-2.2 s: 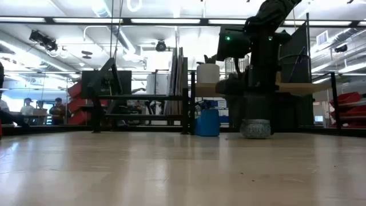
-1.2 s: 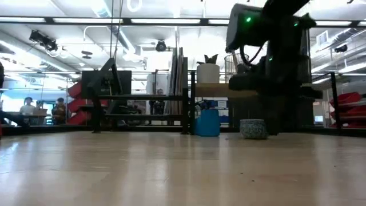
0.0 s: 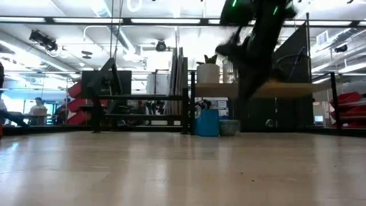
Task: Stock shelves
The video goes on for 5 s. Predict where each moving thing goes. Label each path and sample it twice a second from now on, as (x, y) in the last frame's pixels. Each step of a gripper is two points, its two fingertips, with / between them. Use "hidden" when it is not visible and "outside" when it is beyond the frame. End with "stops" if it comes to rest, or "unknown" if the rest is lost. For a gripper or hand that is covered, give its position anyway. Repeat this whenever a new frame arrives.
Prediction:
mint green stapler: hidden hidden hidden hidden hidden hidden hidden hidden (347, 118) (312, 129) (302, 129)
right gripper: (239, 104)/(242, 104) outside outside outside outside outside outside outside (365, 127)/(365, 117) (296, 133)/(316, 131) (297, 90)/(319, 100)

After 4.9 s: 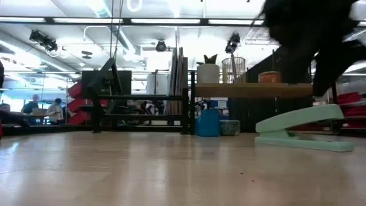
blue patterned ceramic pot: (229, 128) (229, 128) (229, 128) (229, 128) (229, 128) (229, 128) (230, 128) (225, 127) (222, 127) stops
mint green stapler: (303, 129) (299, 129) (293, 129) (292, 129) (286, 99) (262, 114) (256, 124) (249, 125) (244, 125) stops
right gripper: (292, 86)/(317, 97) (316, 106)/(324, 110) (316, 125)/(322, 127) (287, 135)/(307, 133) (276, 100)/(298, 96) (254, 114)/(276, 111) (249, 124)/(268, 123) (241, 124)/(260, 123) (234, 118)/(253, 119) (235, 96)/(249, 100) (230, 60)/(243, 68)

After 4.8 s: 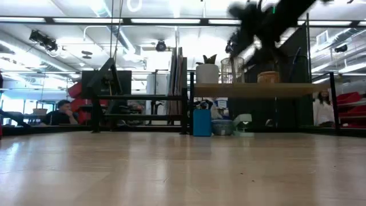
red stapler: hidden hidden hidden hidden hidden (25, 120) (119, 121) (193, 122) (200, 124) stops
left gripper: outside outside outside outside outside outside (116, 127)/(145, 117) (176, 117)/(203, 99) (160, 97)/(186, 78) (130, 72)/(146, 49) (105, 74)/(102, 73)
right gripper: (230, 60)/(243, 68) outside outside outside outside outside outside outside outside outside (190, 46)/(230, 72)

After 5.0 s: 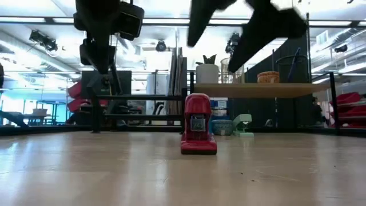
red stapler: (198, 124) (198, 124) (211, 125) (228, 116) (326, 46) (315, 103) (285, 123) (278, 124) (279, 124) (276, 124) (270, 124)
right gripper: (190, 46)/(230, 72) (185, 89)/(221, 100) (190, 134)/(226, 138) (204, 123)/(232, 121) (306, 50)/(329, 49) (295, 113)/(315, 111) (270, 128)/(288, 126) (266, 123)/(297, 126) (287, 128)/(302, 128) (295, 134)/(301, 134) (286, 138)/(291, 138)

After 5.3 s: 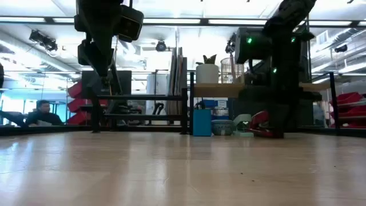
left gripper: (106, 77)/(104, 76) (107, 77)/(104, 76) (107, 77)/(104, 76) (121, 57)/(125, 47) (139, 31)/(152, 10) (146, 44)/(158, 28) (153, 56)/(165, 46) (160, 69)/(172, 64) (160, 73)/(172, 69) (160, 77)/(173, 73) (160, 75)/(172, 73)
right gripper: (277, 137)/(281, 137) (281, 137)/(285, 137) (285, 137)/(289, 137) (276, 99)/(280, 99) (269, 54)/(274, 54) (261, 40)/(265, 41) (253, 26)/(255, 28) (244, 12)/(246, 15) stops

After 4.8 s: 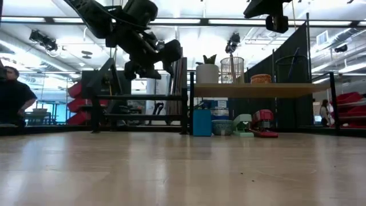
grey notebook: (172, 83) (169, 77) (167, 71) (164, 65) hidden hidden hidden hidden (60, 134) (60, 141) (60, 143)
left gripper: (161, 79)/(173, 76) (160, 70)/(170, 68) (158, 61)/(166, 61) (157, 52)/(162, 53) outside outside outside outside (50, 124)/(57, 120) (33, 132)/(40, 128) outside
right gripper: (244, 14)/(245, 18) (244, 14)/(245, 18) (244, 13)/(245, 17) (244, 13)/(245, 17) (241, 17)/(243, 20) (238, 20)/(241, 24) (237, 21)/(240, 25) (237, 20)/(240, 24) (237, 19)/(240, 23) (237, 19)/(239, 23) (235, 21)/(237, 25)

